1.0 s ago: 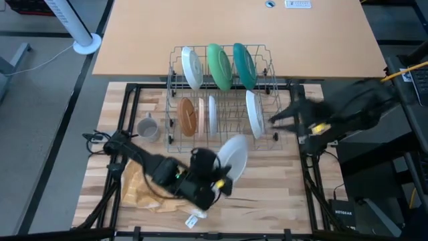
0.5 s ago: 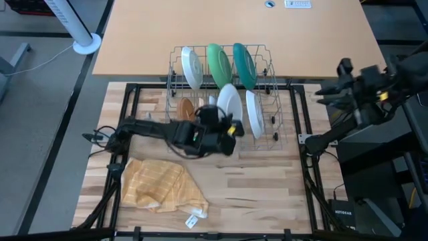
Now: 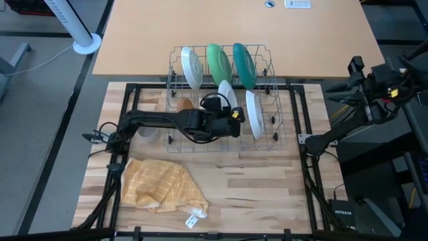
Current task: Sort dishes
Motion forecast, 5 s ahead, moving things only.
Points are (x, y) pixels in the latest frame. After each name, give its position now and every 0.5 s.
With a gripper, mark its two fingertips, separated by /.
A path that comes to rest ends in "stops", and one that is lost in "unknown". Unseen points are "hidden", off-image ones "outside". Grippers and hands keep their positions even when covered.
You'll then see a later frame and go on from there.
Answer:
white plate: (228, 103) (227, 103) (230, 111) (232, 114) (231, 114) (229, 116) (228, 116) (228, 116) (237, 120) stops
brown plate: (187, 117) (187, 117) (187, 117) (187, 117) (187, 117) (187, 117) (187, 117) (187, 117) (196, 120) (194, 124) (194, 125)
small pink plate: (201, 118) (201, 118) (201, 118) (201, 118) (201, 118) (201, 118) (201, 118) (201, 118) (209, 124) stops
small pale blue plate: (213, 116) (213, 116) (213, 116) (213, 116) (213, 116) (213, 116) (213, 116) (213, 116) (220, 122) (217, 124) (216, 124)
large white plate: (255, 114) (255, 114) (255, 114) (255, 114) (255, 114) (255, 114) (255, 114) (255, 114) (263, 118) stops
robot's left gripper: (229, 105)/(230, 105) (227, 105)/(228, 104) (231, 107)/(233, 107) (232, 108)/(234, 108) (222, 98)/(225, 99) (157, 95)/(160, 98) (152, 121)/(154, 123) (168, 143)/(170, 145) (188, 142)/(188, 145) (158, 119)/(159, 122) (153, 120)/(154, 122)
robot's right gripper: (324, 99)/(323, 92) (323, 100)/(321, 94) (323, 100)/(321, 94) (323, 100)/(321, 94) (324, 99)/(323, 93) (316, 97)/(315, 92) (283, 123)/(282, 119) (269, 142)/(268, 139) (269, 143)/(268, 140) (272, 139)/(271, 136) (278, 131)/(278, 128)

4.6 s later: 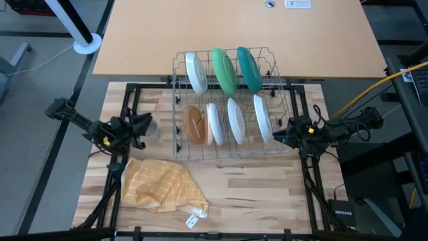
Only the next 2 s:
brown plate: (194, 125) (194, 125) (194, 125) (191, 122) (188, 118)
robot's left gripper: (153, 116)/(154, 119) (153, 119)/(153, 122) (146, 108)/(147, 110) (151, 113)/(153, 115) (155, 118)/(157, 120)
robot's right gripper: (273, 138)/(272, 135) (280, 129)/(280, 126) (280, 133)/(280, 130) (269, 143)/(269, 140) (269, 141)/(269, 138)

